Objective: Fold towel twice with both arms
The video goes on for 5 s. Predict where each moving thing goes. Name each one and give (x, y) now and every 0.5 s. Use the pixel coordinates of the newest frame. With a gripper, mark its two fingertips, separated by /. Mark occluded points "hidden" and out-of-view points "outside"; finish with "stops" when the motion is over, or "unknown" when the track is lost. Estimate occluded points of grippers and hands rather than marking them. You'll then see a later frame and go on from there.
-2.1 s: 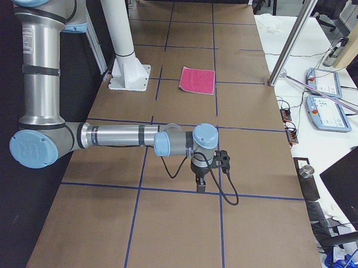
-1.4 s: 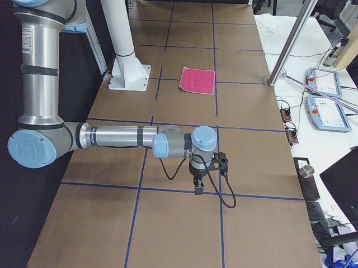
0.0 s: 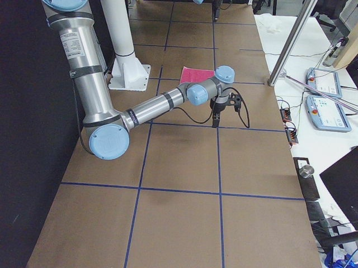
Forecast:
robot's left gripper: (213, 17)/(215, 22) (206, 35)/(210, 41) (194, 48)/(199, 55) (185, 56)/(190, 63) (182, 59)/(188, 66) (182, 60)/(188, 67) (182, 60)/(188, 67) (182, 60)/(187, 67) (183, 62)/(188, 69) (183, 64)/(187, 70) (182, 66)/(185, 70)
robot's right gripper: (214, 114)/(214, 127) (200, 91)/(197, 102) (187, 80)/(182, 89) (183, 80)/(178, 88) (184, 84)/(179, 92) (188, 84)/(182, 93) (188, 83)/(181, 91) stops

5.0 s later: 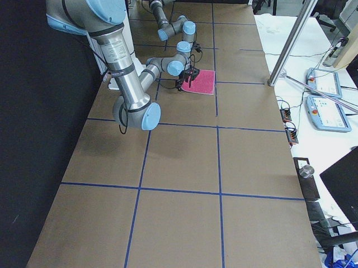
robot's left gripper: (182, 66)/(185, 70) (183, 68)/(184, 70) (183, 68)/(184, 69) (183, 68)/(183, 68) (183, 68)/(183, 68) (184, 68)/(184, 68) (184, 68)/(184, 68) (184, 68)/(184, 68) (184, 68)/(184, 68) (186, 67)/(186, 67) (190, 66)/(190, 66)
robot's right gripper: (186, 82)/(179, 90) (186, 82)/(179, 90) (186, 82)/(179, 90) (186, 83)/(179, 91) (183, 86)/(176, 94) (182, 85)/(176, 92) (181, 86)/(177, 91) (179, 88)/(179, 89) (179, 89)/(179, 89) (182, 87)/(182, 87) (186, 86)/(186, 86)

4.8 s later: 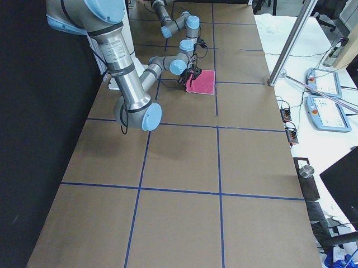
robot's left gripper: (189, 66)/(189, 66) (192, 65)/(192, 65) (191, 63)/(191, 63) (190, 61)/(190, 61) (189, 61)/(189, 61) (188, 60)/(188, 60) (190, 60)/(190, 60) (195, 61)/(195, 61) (200, 62)/(200, 62) (204, 64)/(204, 64) (208, 66)/(208, 66)
robot's right gripper: (184, 86)/(184, 86) (189, 84)/(189, 84) (186, 81)/(186, 81) (183, 80)/(183, 80) (182, 80)/(182, 80) (181, 79)/(181, 79) (187, 80)/(187, 80) (192, 82)/(192, 82) (195, 84)/(195, 84) (199, 87)/(199, 87) (202, 89)/(202, 89)

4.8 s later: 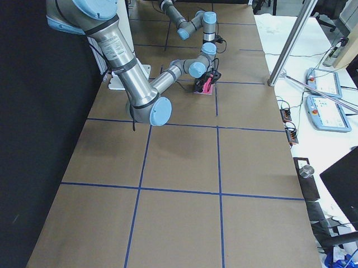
robot's left gripper: (207, 66)/(207, 66) (209, 66)/(210, 66) (211, 66)/(211, 66) (212, 67)/(212, 67) (210, 64)/(216, 67) (209, 59)/(216, 63) (203, 60)/(209, 64) (199, 66)/(204, 70) (200, 67)/(205, 71) stops
robot's right gripper: (201, 88)/(201, 88) (204, 89)/(204, 89) (206, 89)/(206, 89) (207, 89)/(206, 90) (212, 87)/(206, 93) (216, 85)/(208, 93) (216, 88)/(209, 98) (215, 90)/(209, 99) (216, 98)/(210, 108) (216, 110)/(211, 121) (216, 112)/(211, 123)

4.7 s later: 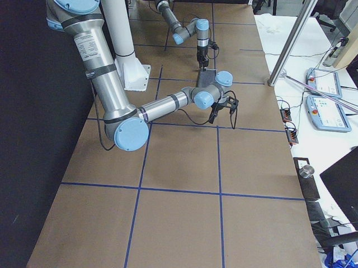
robot's left gripper: (201, 68)/(204, 71) (201, 69)/(204, 71) (202, 70)/(203, 71) (203, 70)/(203, 70) (204, 68)/(205, 68) (205, 71)/(205, 71) (204, 79)/(204, 79) (205, 83)/(205, 83) (205, 87)/(205, 87) (205, 87)/(203, 91) (207, 74)/(204, 82)
robot's right gripper: (216, 112)/(211, 123) (217, 112)/(212, 123) (217, 112)/(212, 123) (217, 112)/(212, 123) (217, 113)/(212, 124) (218, 114)/(212, 126) (218, 116)/(212, 127) (217, 118)/(212, 129) (218, 118)/(212, 129) (218, 119)/(212, 130) (220, 116)/(215, 128)

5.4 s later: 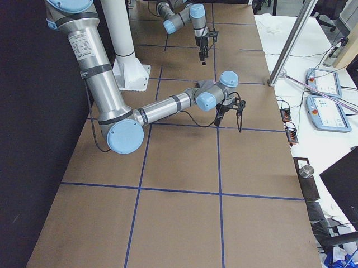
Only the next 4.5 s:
robot's left gripper: (207, 57)/(205, 64) (211, 33)/(209, 39) (215, 12)/(213, 18) outside/(213, 5) outside/(206, 1) outside/(197, 2) outside/(194, 1) stops
robot's right gripper: (223, 114)/(217, 126) (228, 119)/(225, 132) (230, 134)/(230, 149) (219, 156)/(220, 174) (200, 172)/(200, 191) (186, 181)/(186, 201) (180, 182)/(179, 202) (182, 177)/(181, 196) (187, 172)/(186, 191) (186, 173)/(185, 192)

